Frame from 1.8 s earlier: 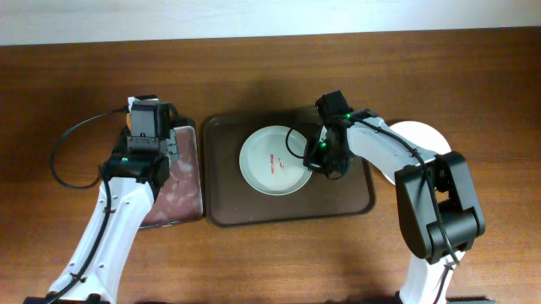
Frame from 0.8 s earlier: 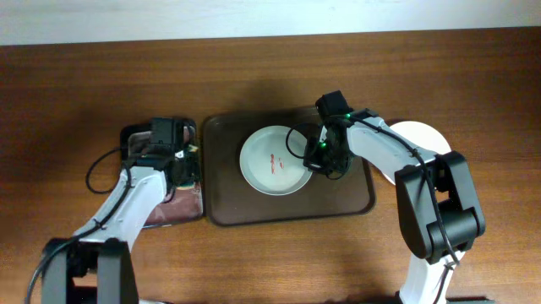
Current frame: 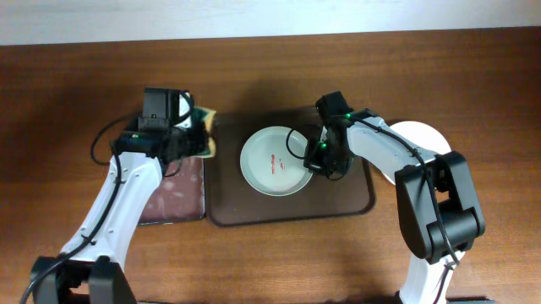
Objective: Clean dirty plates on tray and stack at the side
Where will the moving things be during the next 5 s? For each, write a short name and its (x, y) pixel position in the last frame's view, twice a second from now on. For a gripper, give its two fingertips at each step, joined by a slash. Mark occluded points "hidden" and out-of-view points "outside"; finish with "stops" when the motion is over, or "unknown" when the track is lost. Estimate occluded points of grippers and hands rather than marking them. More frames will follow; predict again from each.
green and yellow sponge: (202, 133) (272, 146) (279, 156) (267, 149) (272, 161) (268, 165) (263, 147) (260, 153) (258, 160) (244, 162) (193, 153)
robot's left gripper: (199, 138)/(199, 138) (271, 149)/(271, 149) (269, 163)/(269, 163) (273, 150)/(273, 150) (263, 162)/(263, 162) (271, 177)/(271, 177) (258, 148)/(259, 148) (266, 173)/(267, 173) (275, 159)/(276, 159) (248, 156)/(248, 156) (181, 153)/(181, 153)

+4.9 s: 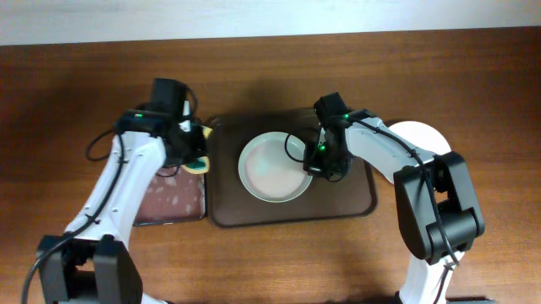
pale green plate: (276, 166) (317, 146) (312, 129) (304, 119) (326, 117) (391, 126) (387, 132) (334, 125) (331, 117) (336, 117) (338, 119)
green and yellow sponge: (196, 150) (180, 165) (174, 171) (173, 171) (173, 162) (172, 157) (174, 160) stops
robot's left gripper: (194, 153)/(194, 153) (169, 167)/(169, 167) (170, 173)/(170, 173) (170, 173)/(170, 173) (169, 165)/(169, 165) (169, 160)/(170, 160) (167, 160)/(171, 159) (160, 163)/(178, 157) stops
robot's right gripper: (312, 173)/(312, 173) (363, 143)/(364, 143) (351, 130)/(351, 130) (339, 121)/(340, 121) (350, 117)/(350, 117) (434, 142)/(434, 142) (424, 149)/(424, 149) (368, 129)/(368, 129) (363, 119)/(363, 119) (366, 114)/(366, 114) (367, 113)/(367, 113)

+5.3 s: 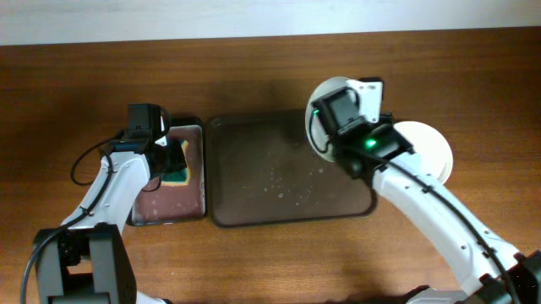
pale green plate: (339, 120) (390, 140) (419, 153) (415, 155) stops
robot's left gripper: (160, 164)/(178, 158) (160, 165)/(179, 159) (158, 166)/(180, 159) (155, 187)/(196, 176) (141, 203)/(187, 197) (139, 204)/(186, 198) (140, 204)/(186, 198) (140, 204)/(186, 198) (140, 204)/(186, 199) (133, 196)/(181, 195) (143, 192)/(189, 195)
robot's right gripper: (374, 120)/(374, 120) (446, 151)/(446, 151) (442, 161)/(461, 178) (382, 165)/(423, 174) (414, 185)/(466, 193) (423, 177)/(477, 184) (406, 171)/(456, 171) (384, 183)/(427, 183) stops

